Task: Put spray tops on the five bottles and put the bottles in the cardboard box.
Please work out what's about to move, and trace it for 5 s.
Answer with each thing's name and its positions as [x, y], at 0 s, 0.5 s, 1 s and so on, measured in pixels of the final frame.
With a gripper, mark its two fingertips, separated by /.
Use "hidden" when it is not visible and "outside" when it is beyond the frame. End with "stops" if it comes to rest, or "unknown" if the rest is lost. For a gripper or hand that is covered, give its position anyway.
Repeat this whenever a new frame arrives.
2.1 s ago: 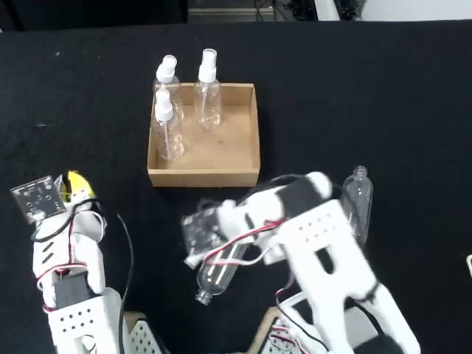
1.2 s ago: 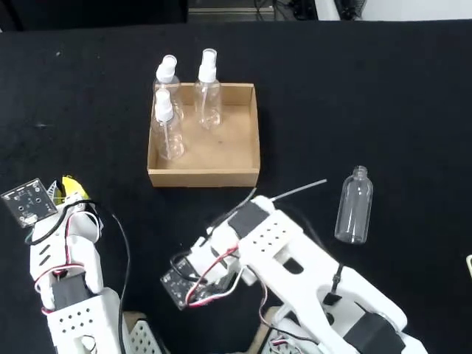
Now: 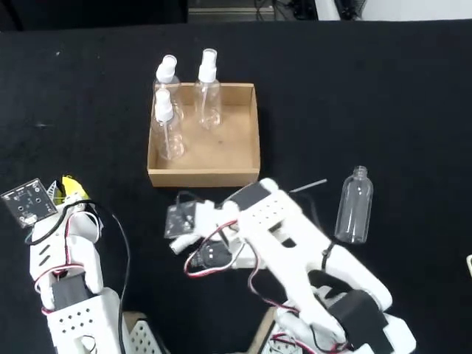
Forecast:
clear plastic bottle: [230, 255] [225, 255] [223, 255] hidden hidden hidden [221, 255] [253, 213] [278, 200] [297, 198] [317, 196]
white spray top with tube: [202, 224] [202, 224] [202, 224] [202, 224] [202, 224] [202, 224] [202, 224] [202, 224] [202, 224] [194, 226] [184, 228]
left gripper: [57, 180]/[65, 176] [57, 180]/[65, 176] [57, 180]/[65, 176] [55, 181]/[63, 176] [40, 188]/[48, 182] [34, 191]/[41, 184] [34, 191]/[41, 184] [73, 183]/[83, 180] [148, 209]/[163, 212] [161, 223]/[177, 231] [158, 232]/[174, 245]
right gripper: [223, 268]/[223, 240] [213, 269]/[210, 240] [209, 270]/[207, 241] [210, 271]/[209, 242] [211, 270]/[210, 243] [210, 269]/[210, 243] [208, 268]/[210, 243] [235, 221]/[246, 195] [258, 204]/[276, 181] [278, 200]/[298, 179] [297, 197]/[319, 176]

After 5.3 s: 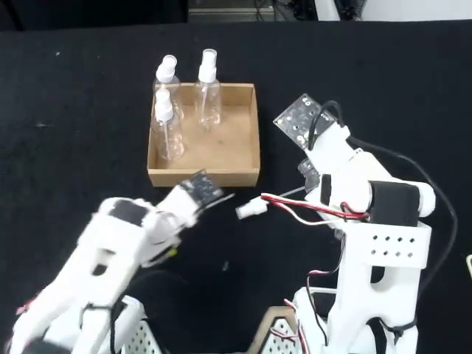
white spray top with tube: [178, 229] [125, 228] [72, 226] [61, 221] [59, 221] [59, 221] [59, 221] [59, 221] [61, 224] [63, 228] [65, 230]
left gripper: [156, 237]/[172, 253] [99, 236]/[115, 251] [43, 234]/[59, 249] [27, 213]/[42, 223] [26, 217]/[39, 227] [28, 226]/[39, 233] [31, 230]/[35, 223] [37, 235]/[35, 222] [39, 227]/[42, 216] [42, 220]/[50, 210] [44, 214]/[56, 206]

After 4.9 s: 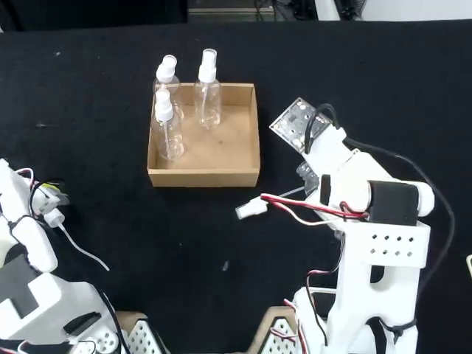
clear plastic bottle: [328, 196] [327, 195] [301, 186] [271, 180] [262, 178] stops
white spray top with tube: [65, 230] [66, 229] [50, 211] [41, 145] [82, 83] [168, 64] [240, 62] [249, 65] [254, 71] [250, 103] [252, 145]
left gripper: [44, 215]/[55, 206] [45, 214]/[57, 206] [26, 189]/[39, 179] [16, 120]/[38, 110] [55, 57]/[94, 51] [146, 35]/[190, 38] [224, 29]/[264, 38] [235, 31]/[273, 40] [245, 41]/[279, 50] [239, 75]/[273, 86] [224, 90]/[265, 100]
right gripper: [308, 198]/[330, 176] [307, 195]/[329, 174] [274, 188]/[302, 165] [242, 181]/[277, 151] [234, 178]/[269, 149] [233, 173]/[269, 150] [232, 171]/[269, 149] [232, 168]/[271, 150] stops

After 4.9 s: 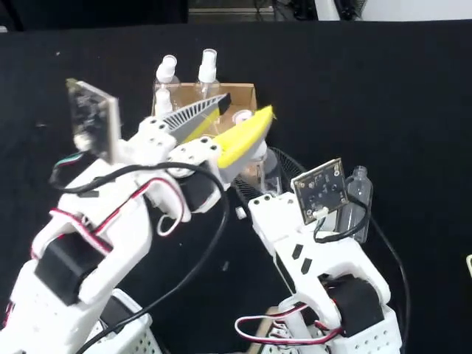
clear plastic bottle: [262, 175] [262, 175] [261, 175] [253, 159] [232, 131] [234, 114] [241, 110] [245, 107] stops
white spray top with tube: [252, 145] [253, 145] [253, 147] [248, 134] [224, 105] [230, 89] [242, 88] [247, 86] [248, 87] [245, 88] [243, 86]
left gripper: [229, 94]/[271, 106] [204, 73]/[240, 75] [181, 70]/[221, 74] [106, 91]/[145, 88] [88, 157]/[117, 147] [88, 176]/[114, 165] stops
right gripper: [232, 166]/[271, 148] [232, 166]/[271, 148] [232, 165]/[270, 147] [225, 147]/[262, 129] [207, 119]/[242, 104] [210, 98]/[247, 86] [219, 94]/[255, 89] [225, 92]/[260, 89] [228, 92]/[261, 89] [226, 92]/[259, 89] [225, 91]/[258, 87]

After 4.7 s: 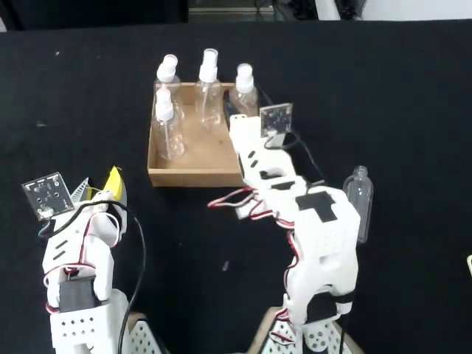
white spray top with tube: [244, 87] [243, 85] [245, 84] [247, 83] [251, 82] [253, 81] [253, 83] [254, 86] stops
right gripper: [226, 91]/[259, 88] [224, 91]/[257, 86] [226, 90]/[259, 85] [227, 90]/[261, 84] [229, 89]/[264, 83] [231, 89]/[267, 82] [230, 92]/[266, 86] [231, 95]/[268, 91] stops

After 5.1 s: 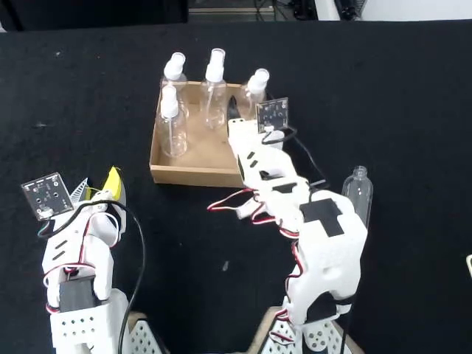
clear plastic bottle: [251, 108] [249, 104] [249, 102] [249, 97] [249, 94] stops
white spray top with tube: [255, 89] [253, 83] [252, 81] [257, 74] [260, 69] stops
right gripper: [232, 95]/[268, 92] [232, 93]/[266, 88] [232, 93]/[266, 88] [233, 92]/[269, 89] [234, 93]/[270, 91] [233, 95]/[269, 93] [233, 96]/[268, 92] [232, 95]/[267, 91] [232, 94]/[266, 90] [231, 89]/[267, 86] [231, 83]/[268, 83]

